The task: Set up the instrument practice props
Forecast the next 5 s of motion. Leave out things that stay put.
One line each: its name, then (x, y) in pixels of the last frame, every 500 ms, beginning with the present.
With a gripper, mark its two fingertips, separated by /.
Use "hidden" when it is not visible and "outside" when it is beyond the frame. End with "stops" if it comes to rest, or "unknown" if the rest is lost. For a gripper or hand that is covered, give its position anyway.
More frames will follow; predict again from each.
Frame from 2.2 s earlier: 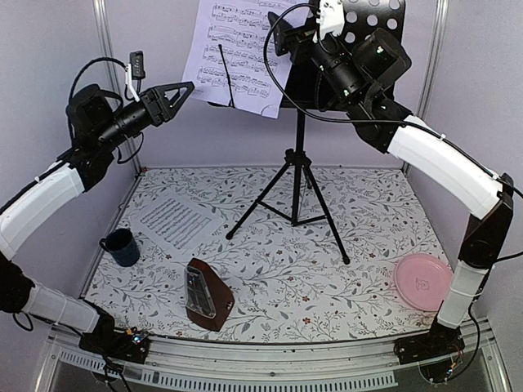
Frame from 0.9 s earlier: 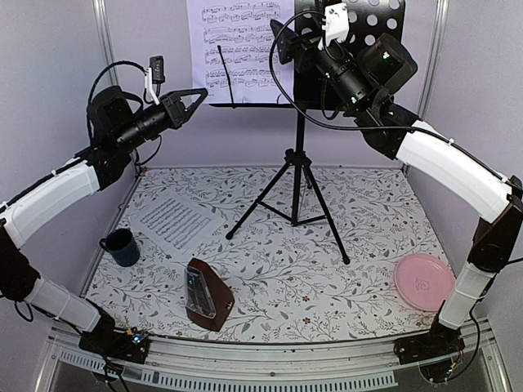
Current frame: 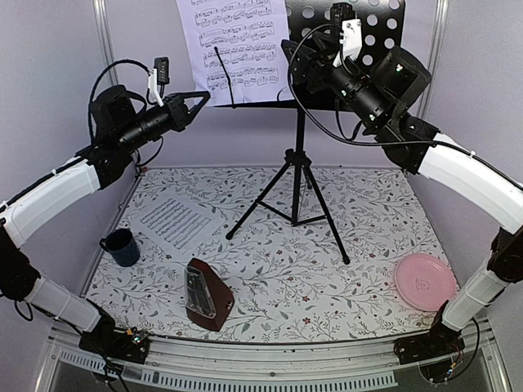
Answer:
white sheet music: (176, 222) (176, 222) (176, 222) (176, 222) (176, 222) (176, 222) (177, 223) (179, 224) (179, 224) (178, 221) (162, 200)
robot's left gripper: (208, 95)/(208, 95) (207, 91)/(207, 91) (206, 92)/(209, 92) (178, 95)/(198, 94) (162, 173)/(187, 170) (128, 198)/(149, 183) (123, 212)/(146, 199) (133, 224)/(155, 215) (138, 221)/(151, 215) (143, 212)/(148, 209) (133, 171)/(135, 170)
robot's right gripper: (284, 43)/(313, 35) (284, 59)/(307, 58) (293, 69)/(314, 73) (303, 67)/(324, 71) (304, 105)/(321, 102) (298, 154)/(315, 148) stops

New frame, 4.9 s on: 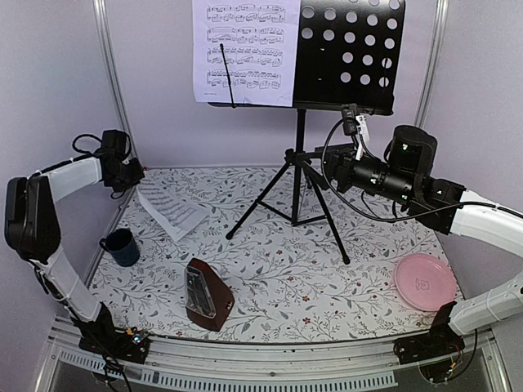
white sheet music: (169, 208) (142, 177) (139, 161) (163, 177) (167, 184) (176, 188) (210, 181) (243, 173) (269, 153) (278, 86) (292, 34)
robot's left gripper: (136, 180)/(137, 179) (121, 143)/(123, 142) (111, 124)/(114, 123) (123, 135)/(123, 136) (123, 136)/(121, 139) (134, 137)/(131, 140) (161, 141)/(154, 152) (202, 153)/(186, 176) (226, 156)/(226, 156) (238, 79)/(238, 79) (260, 21)/(261, 21)
robot's right gripper: (298, 157)/(316, 151) (291, 153)/(308, 144) (279, 155)/(292, 142) (252, 152)/(260, 134) (218, 164)/(223, 145) (199, 166)/(199, 165) (259, 149)/(259, 149) (275, 157)/(275, 157) (305, 138)/(305, 138) (351, 89)/(361, 81) (394, 64)/(411, 68)

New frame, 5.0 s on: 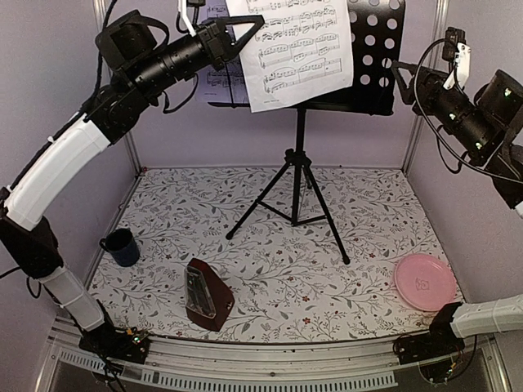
white sheet music: (292, 34) (306, 39) (312, 39) (314, 38) (315, 38) (315, 38) (315, 38) (317, 39) (326, 49) (331, 56) (331, 54)
robot's left gripper: (260, 21)/(261, 21) (279, 24)/(279, 24) (283, 24)/(284, 24) (285, 24)/(286, 24) (284, 24)/(285, 24) (285, 24)/(285, 24) (285, 24)/(285, 24) (286, 26)/(286, 26) (299, 43)/(299, 43) stops
robot's right gripper: (394, 64)/(411, 68) (397, 61)/(406, 69) (385, 63)/(390, 70) (383, 66)/(384, 69) (382, 67)/(385, 71) (386, 71)/(389, 75) (382, 74)/(383, 76) (384, 79)/(384, 79) stops

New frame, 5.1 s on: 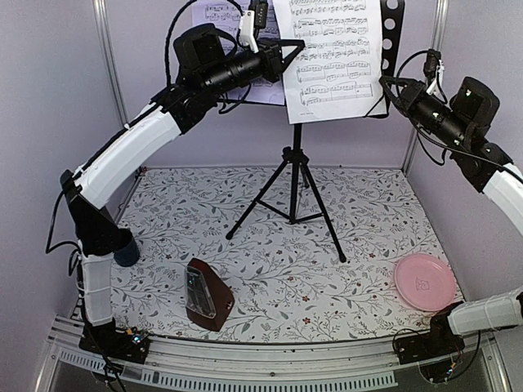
white sheet music: (331, 54) (330, 47) (333, 50) (334, 48) (336, 49) (337, 51) (337, 51) (337, 51) (336, 51) (337, 49) (341, 48)
robot's left gripper: (301, 45)/(302, 45) (303, 40)/(303, 40) (302, 44)/(302, 44) (305, 37)/(305, 37) (303, 39)/(311, 42) (294, 50)/(307, 55) (290, 43)/(301, 47) (291, 44)/(300, 46) (294, 56)/(304, 59) (301, 75)/(307, 76) (302, 58)/(302, 58)
robot's right gripper: (380, 80)/(380, 80) (374, 77)/(374, 77) (384, 84)/(384, 84) (374, 79)/(377, 79) (374, 77)/(386, 78) (392, 78)/(406, 81) (407, 76)/(420, 79) (394, 87)/(404, 91) (390, 91)/(400, 94) (392, 89)/(394, 90) (391, 95)/(391, 95)

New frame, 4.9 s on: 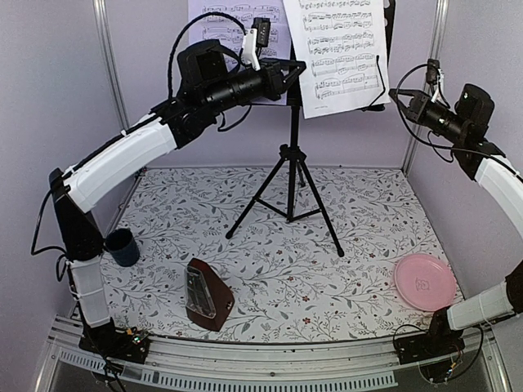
white sheet music: (340, 47) (344, 48) (346, 47) (349, 45) (350, 46) (352, 55) (352, 66) (356, 71) (352, 67) (348, 50) (345, 41)
robot's left gripper: (303, 66)/(303, 66) (307, 67)/(307, 67) (309, 65)/(309, 65) (308, 59)/(308, 59) (307, 57)/(307, 57) (304, 51)/(304, 51) (297, 54)/(309, 56) (276, 42)/(294, 43) (273, 52)/(291, 54) (268, 65)/(286, 67) (255, 73)/(274, 76)
robot's right gripper: (391, 92)/(391, 92) (388, 95)/(394, 98) (390, 92)/(391, 93) (388, 95)/(388, 95) (387, 97)/(387, 97) (383, 98)/(383, 98) (380, 100)/(384, 102) (388, 95)/(397, 98) (391, 77)/(397, 80) (376, 33)/(383, 38) (365, 11)/(376, 18)

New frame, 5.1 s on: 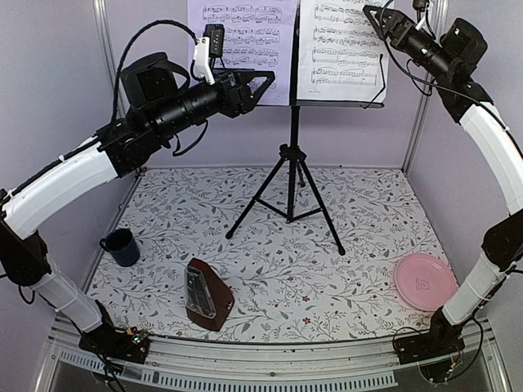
brown wooden metronome: (208, 296) (208, 296) (208, 296) (208, 296) (208, 296) (208, 296) (208, 296) (208, 296) (208, 296) (217, 295) (244, 293)
robot's left gripper: (254, 73)/(273, 76) (248, 71)/(267, 74) (247, 73)/(266, 76) (271, 57)/(289, 63) (255, 83)/(280, 94) (191, 159)/(218, 162) (170, 184)/(194, 179) (167, 186)/(191, 182) (170, 186)/(192, 183) (175, 189)/(196, 187) (188, 203)/(205, 207)
robot's right gripper: (365, 8)/(377, 15) (363, 11)/(374, 17) (367, 20)/(376, 24) (368, 16)/(378, 21) (378, 46)/(388, 50) (325, 107)/(338, 99) (228, 222)/(246, 197) (184, 276)/(203, 250) (186, 285)/(203, 262) (191, 289)/(205, 268) (234, 287)/(238, 265)

